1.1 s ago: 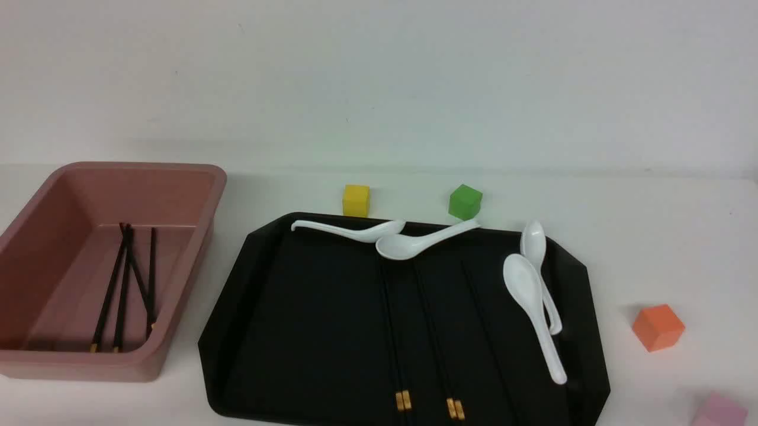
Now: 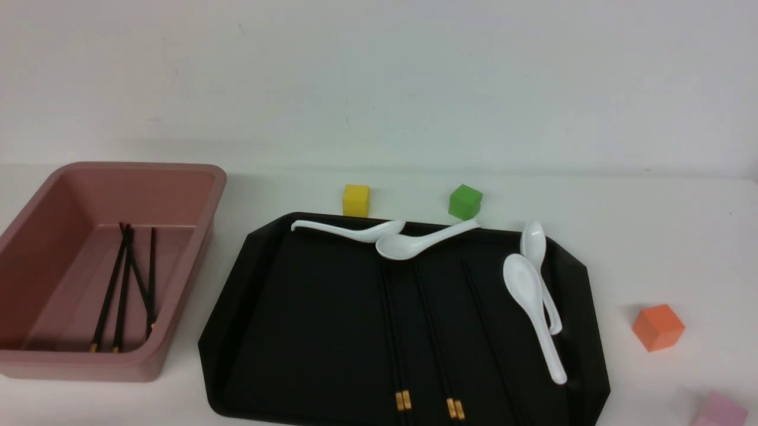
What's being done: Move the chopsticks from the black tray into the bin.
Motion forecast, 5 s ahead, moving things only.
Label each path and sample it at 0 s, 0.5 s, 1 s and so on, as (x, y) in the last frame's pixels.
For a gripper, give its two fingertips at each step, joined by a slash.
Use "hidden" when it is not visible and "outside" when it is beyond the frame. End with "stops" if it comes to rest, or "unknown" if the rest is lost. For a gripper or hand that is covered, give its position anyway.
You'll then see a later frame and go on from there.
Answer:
pair of black chopsticks with gold bands: (394, 336) (394, 336) (394, 336) (394, 336) (394, 336) (394, 336) (394, 336) (394, 336) (394, 336) (390, 334) (324, 259)
robot's left gripper: outside outside outside outside outside (178, 387)/(178, 387) (353, 383)/(353, 383) (380, 371)/(406, 368) (389, 373)/(416, 370) (388, 366)/(399, 365) (349, 291)/(362, 292)

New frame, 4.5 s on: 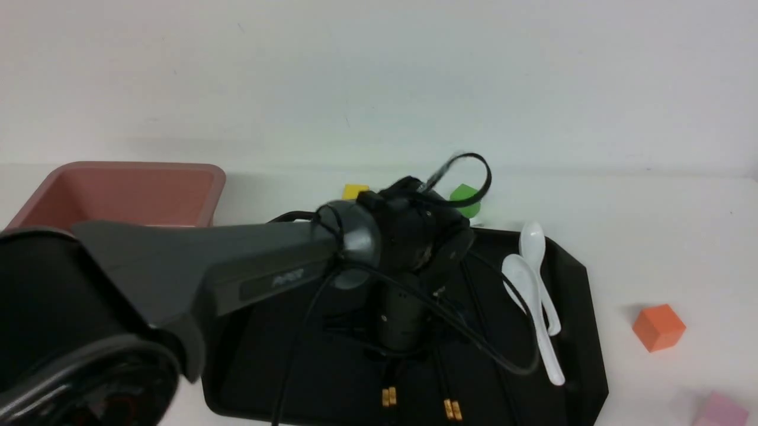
pair of black chopsticks with gold bands: (390, 334) (319, 254) (198, 203) (127, 232) (105, 268) (108, 288) stops
robot's left gripper: (386, 365)/(397, 364) (343, 282)/(356, 283) (190, 224)/(204, 222) (80, 268)/(94, 265) (81, 291)/(115, 284) (77, 310)/(77, 310) (103, 378)/(103, 378) (36, 349)/(36, 349) (33, 350)/(33, 350) outside outside

